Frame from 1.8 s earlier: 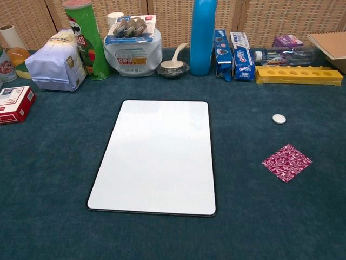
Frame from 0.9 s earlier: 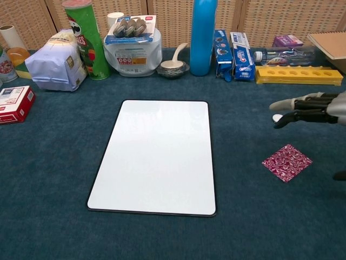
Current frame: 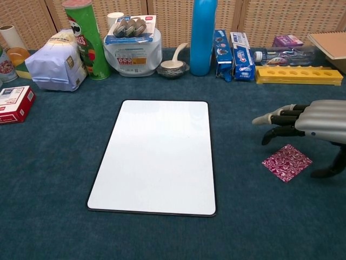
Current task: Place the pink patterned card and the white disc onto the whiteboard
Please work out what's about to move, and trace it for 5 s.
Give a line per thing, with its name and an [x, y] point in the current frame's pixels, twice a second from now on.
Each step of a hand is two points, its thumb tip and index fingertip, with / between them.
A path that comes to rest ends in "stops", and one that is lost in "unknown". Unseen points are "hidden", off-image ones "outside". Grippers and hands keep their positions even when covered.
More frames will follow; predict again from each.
pink patterned card: [287, 163] [287, 163] [287, 163] [287, 163] [287, 163] [291, 167] [288, 161] [254, 158] [187, 149] [158, 131] [167, 137]
grey five-fingered robot hand: [312, 175]/[263, 144] [307, 174]/[262, 145] [306, 174]/[262, 147] [304, 174]/[263, 149] [304, 175]/[265, 150] [307, 177]/[276, 158] [303, 171]/[273, 152] [265, 164]/[247, 147] [197, 155]/[183, 139] [167, 139]/[155, 119] [196, 124]/[167, 71]

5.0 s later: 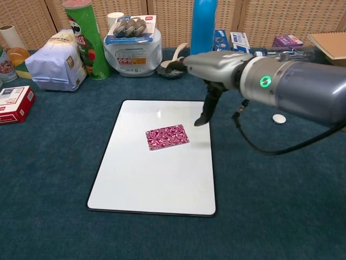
white disc: [279, 119] [279, 119] [279, 119] [279, 119] [279, 118] [276, 117] [251, 116] [196, 123] [156, 129] [153, 136] [152, 138]
grey five-fingered robot hand: [196, 124]/[167, 71] [249, 119]/[230, 88] [282, 119]/[270, 102] [283, 124]/[272, 109] [280, 124]/[273, 113] [277, 123]/[271, 113] [253, 122]/[247, 112] [198, 131]/[192, 118] [157, 137]/[153, 123] [153, 143]/[149, 130] [163, 132]/[156, 116]

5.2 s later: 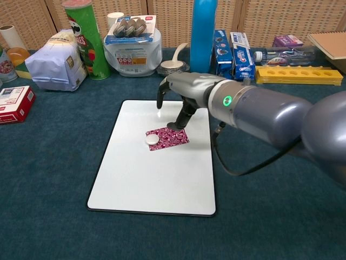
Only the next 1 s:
grey five-fingered robot hand: [169, 126]/[159, 108] [234, 105]/[204, 56] outside

